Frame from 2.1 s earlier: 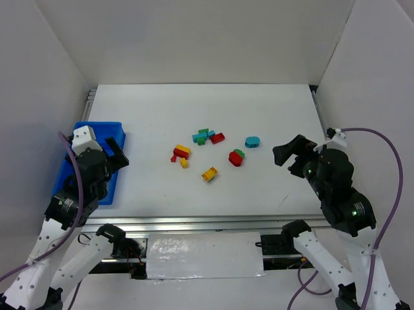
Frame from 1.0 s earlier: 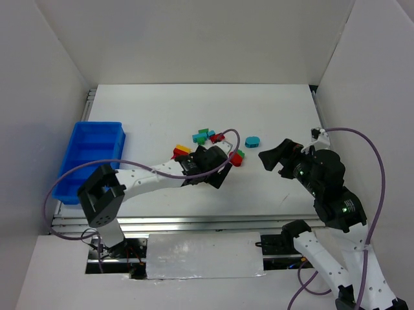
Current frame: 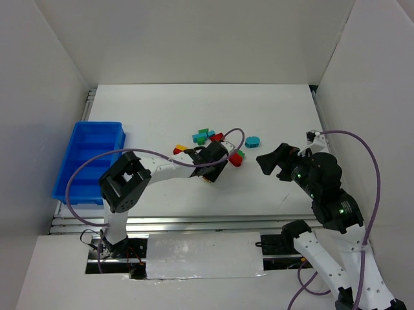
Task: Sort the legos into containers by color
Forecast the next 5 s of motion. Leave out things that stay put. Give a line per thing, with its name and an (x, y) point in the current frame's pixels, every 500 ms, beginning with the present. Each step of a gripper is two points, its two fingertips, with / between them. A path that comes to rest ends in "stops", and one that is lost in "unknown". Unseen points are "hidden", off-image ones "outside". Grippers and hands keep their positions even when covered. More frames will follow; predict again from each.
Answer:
curved yellow lego brick: (210, 175) (212, 164) (214, 162) (217, 168) (217, 167) (211, 164) (171, 139) (103, 132) (98, 131) (103, 139) (103, 139)
small green lego brick: hidden hidden (220, 167) (223, 172) (223, 172) (224, 172) (227, 175) (224, 165) (224, 167) (223, 169) (223, 178)
robot's left gripper: (208, 171)/(215, 177) (214, 160)/(222, 165) (218, 163)/(222, 168) (223, 164)/(225, 170) (224, 164)/(225, 170) (223, 164)/(224, 170) (176, 131)/(181, 133) (97, 135)/(103, 127) (88, 136)/(98, 120) (101, 118)/(117, 102) (187, 145)/(195, 169)
robot's right gripper: (257, 155)/(276, 160) (244, 161)/(260, 163) (232, 177)/(233, 164) (226, 182)/(225, 169) (220, 181)/(219, 170) (219, 175)/(218, 169) (222, 179)/(223, 171) (219, 168)/(222, 164) (219, 170)/(222, 166) (217, 170)/(220, 167) (217, 176)/(218, 174)

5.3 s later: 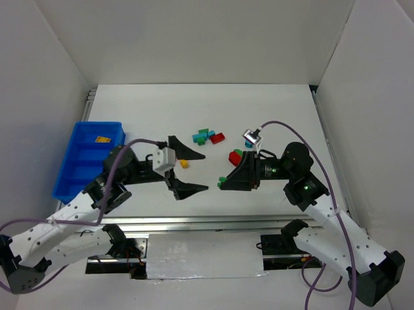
small green lego brick: (223, 183) (222, 183) (222, 182) (210, 162) (197, 141) hidden hidden (98, 151) hidden hidden hidden
robot's left gripper: (205, 157)/(208, 187) (219, 166)/(220, 197) (222, 171)/(223, 191) (223, 168)/(224, 180) (143, 118)/(152, 116) (96, 149)/(102, 142) (93, 158)/(102, 143) (95, 130)/(112, 112) (99, 146)/(122, 134) (100, 156)/(123, 145) (104, 155)/(127, 146)
robot's right gripper: (220, 185)/(219, 183) (221, 185)/(220, 185) (219, 183)/(218, 183) (220, 181)/(217, 181) (236, 158)/(242, 166) (235, 163)/(243, 169) (235, 165)/(243, 170) (224, 162)/(239, 170) (186, 159)/(204, 155) (179, 166)/(194, 161) (178, 165)/(189, 160)

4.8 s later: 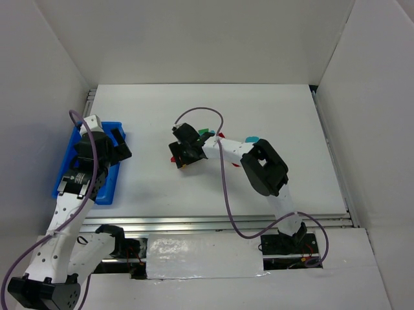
small yellow lego brick: (184, 163) (185, 166) (188, 178) (190, 175) (195, 174) (196, 172) (186, 164) (131, 130) (97, 130) (92, 130) (94, 130)
robot's left gripper: (102, 155)/(125, 145) (104, 155)/(128, 146) (138, 159)/(156, 153) (184, 171)/(194, 167) (188, 174)/(197, 171) (194, 173)/(198, 171) (190, 169)/(195, 168) (108, 126)/(113, 121) (90, 133)/(94, 128) (87, 131)/(90, 125) (88, 130)/(92, 125)
robot's right gripper: (178, 165)/(191, 160) (178, 165)/(185, 162) (187, 181)/(192, 177) (189, 179)/(193, 173) (193, 176)/(198, 171) (193, 176)/(198, 170) (189, 177)/(202, 163) (195, 175)/(210, 164) (207, 181)/(222, 171) (210, 184)/(225, 174) (211, 184)/(226, 174)

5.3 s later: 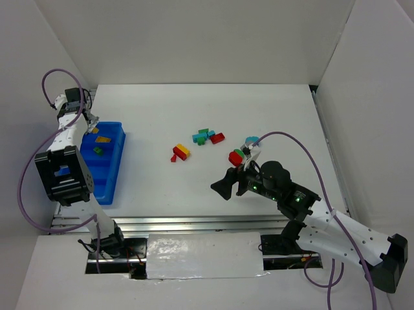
small yellow lego brick: (94, 130) (97, 130) (105, 125) (96, 136) (102, 137) (102, 138) hidden hidden (102, 138) stops
long red lego brick: (180, 154) (180, 154) (180, 154) (180, 154) (180, 154) (180, 154) (180, 154) (180, 153) (190, 150) (202, 154) (204, 158)
long yellow lego brick: (183, 150) (183, 150) (183, 150) (183, 150) (183, 150) hidden (183, 151) (184, 151) (195, 147) (207, 150) (209, 154)
robot's left gripper: (89, 131)/(92, 126) (90, 132)/(93, 127) (98, 126)/(103, 121) (89, 136)/(94, 131) (86, 137)/(98, 121) (97, 116)/(117, 102) (104, 151)/(124, 139) (106, 149)/(127, 138) (137, 145)/(153, 138) (188, 149)/(201, 146) (204, 156)/(210, 154)
robot's right gripper: (211, 184)/(226, 174) (210, 186)/(225, 176) (210, 186)/(225, 177) (209, 187)/(224, 178) (204, 187)/(220, 178) (177, 162)/(195, 152) (180, 158)/(195, 146) (182, 156)/(189, 150) (194, 161)/(203, 155) (203, 165)/(212, 161) (202, 166)/(211, 162)

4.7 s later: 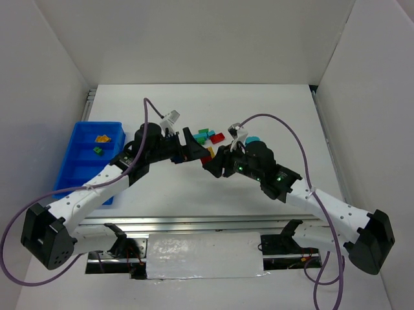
long red lego brick: (205, 158) (203, 158) (197, 167) (194, 175) (177, 164) (148, 145) (97, 157) (90, 169) hidden hidden (87, 175)
long yellow lego brick: (210, 154) (208, 154) (203, 164) (202, 173) (208, 167) (219, 154) (222, 155) (222, 158) (219, 161) (215, 168) (213, 173)
robot's left gripper: (196, 155)/(209, 152) (203, 153)/(209, 152) (198, 158)/(201, 163) (199, 170)/(200, 177) (192, 166)/(194, 173) (141, 140)/(149, 138) (82, 162)/(86, 152) (80, 172)/(83, 159) (84, 162)/(92, 141) (192, 150)/(198, 161) (213, 164)/(214, 179)
robot's right gripper: (203, 164)/(211, 160) (196, 168)/(213, 160) (213, 179)/(217, 164) (202, 186)/(200, 171) (200, 178)/(200, 171) (213, 163)/(216, 159) (215, 163)/(219, 160) (218, 167)/(221, 164) (215, 169)/(218, 166) (213, 175)/(213, 171) (210, 186)/(208, 180)

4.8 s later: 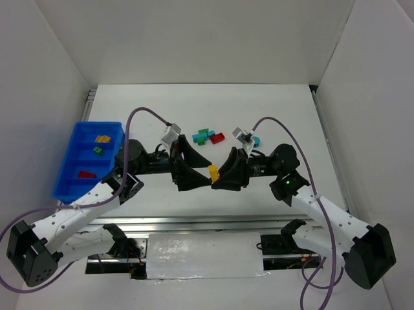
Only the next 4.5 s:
long yellow lego brick: (214, 173) (211, 172) (134, 109) (99, 126) (107, 133) (110, 134) (111, 134) (111, 134) (111, 134) hidden
robot's left gripper: (211, 163)/(211, 180) (214, 166)/(215, 173) (120, 103)/(129, 97) (86, 126)/(92, 119) (83, 133)/(94, 115) (152, 101)/(172, 95) (165, 155)/(184, 154) (168, 158)/(181, 158) (171, 158)/(176, 158) (116, 147)/(120, 143)
robot's right gripper: (211, 184)/(210, 179) (208, 186)/(206, 177) (204, 174)/(213, 167) (206, 176)/(217, 169) (205, 174)/(217, 167) (217, 161)/(233, 159) (222, 168)/(238, 165) (222, 170)/(238, 167) stops

